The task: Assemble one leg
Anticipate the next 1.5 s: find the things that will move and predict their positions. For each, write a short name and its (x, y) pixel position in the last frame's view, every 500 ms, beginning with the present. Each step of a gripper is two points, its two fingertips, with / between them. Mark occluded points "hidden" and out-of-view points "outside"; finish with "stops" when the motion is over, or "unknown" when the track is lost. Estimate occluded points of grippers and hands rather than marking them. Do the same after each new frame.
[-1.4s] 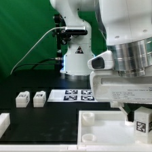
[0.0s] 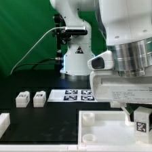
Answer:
gripper: (137, 121)/(151, 122) (140, 120)/(149, 124) (147, 119)/(147, 126) (146, 117)/(144, 129)

